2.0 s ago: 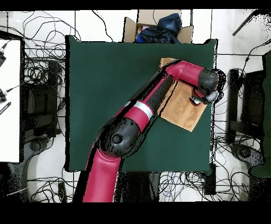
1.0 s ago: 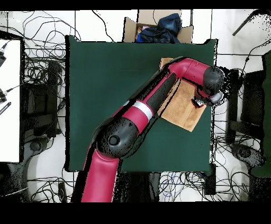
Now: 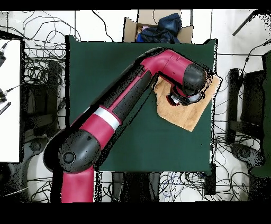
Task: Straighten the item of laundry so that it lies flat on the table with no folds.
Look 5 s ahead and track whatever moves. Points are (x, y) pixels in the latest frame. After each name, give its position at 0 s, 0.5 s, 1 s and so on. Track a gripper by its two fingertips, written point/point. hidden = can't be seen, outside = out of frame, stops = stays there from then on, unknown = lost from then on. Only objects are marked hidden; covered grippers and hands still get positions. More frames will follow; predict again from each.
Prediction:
gripper: (173, 102)/(179, 97) (171, 98)/(177, 93) (168, 95)/(175, 91) (161, 89)/(168, 84) (155, 82)/(162, 78) (153, 82)/(160, 78) (154, 83)/(161, 80) (154, 82)/(161, 79) (154, 82)/(161, 78) (154, 81)/(161, 78) (154, 84)/(161, 81)

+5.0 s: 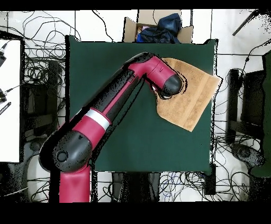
tan towel: (185, 91) (185, 91) (185, 91) (185, 91) (185, 91) (185, 91) (184, 90) (176, 85) (170, 78) (168, 76) (165, 75)
gripper: (154, 84)/(161, 81) (153, 86)/(160, 84) (153, 86)/(160, 84) (152, 86)/(159, 84) (155, 85)/(156, 85) (155, 85)/(155, 85) (156, 84)/(156, 84) (152, 71)/(152, 71) (150, 61)/(150, 61) (148, 62)/(148, 62) (142, 60)/(142, 60)

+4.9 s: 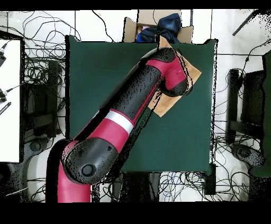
tan towel: (166, 76) (162, 72) (163, 74) stops
gripper: (144, 62)/(144, 62) (143, 57)/(143, 57) (151, 55)/(151, 55) (148, 64)/(148, 64) (141, 73)/(148, 71) (143, 76)/(150, 74) (147, 80)/(153, 77) (151, 85)/(158, 82) (154, 86)/(160, 83) (157, 86)/(163, 82) (151, 78)/(158, 74)

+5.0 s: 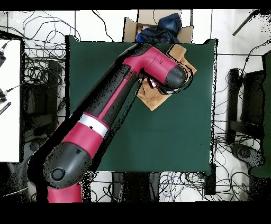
tan towel: (163, 76) (163, 76) (162, 74) (161, 72) stops
gripper: (151, 79)/(159, 75) (147, 73)/(155, 70) (145, 60)/(153, 58) (142, 56)/(150, 54) (133, 46)/(141, 44) (147, 70)/(155, 67) (154, 82)/(154, 81) (152, 83)/(152, 83) (150, 87)/(150, 87) (153, 97)/(153, 97) (154, 99)/(154, 99)

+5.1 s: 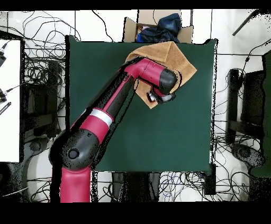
gripper: (154, 99)/(154, 99) (154, 98)/(154, 98) (153, 101)/(153, 101) (149, 111)/(149, 111) (146, 118)/(146, 118) (147, 115)/(147, 115) (160, 89)/(160, 89) (166, 72)/(166, 72) (155, 66)/(155, 66) (155, 71)/(155, 71) (158, 81)/(158, 81)

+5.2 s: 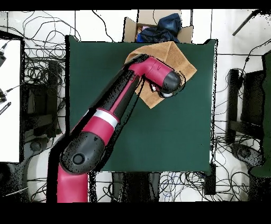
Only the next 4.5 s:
gripper: (157, 84)/(157, 84) (157, 83)/(157, 83) (157, 84)/(157, 84) (157, 84)/(157, 84) (155, 88)/(155, 88) (157, 101)/(157, 101) (159, 104)/(159, 104) (157, 92)/(157, 92) (165, 84)/(165, 84) (168, 83)/(168, 83)

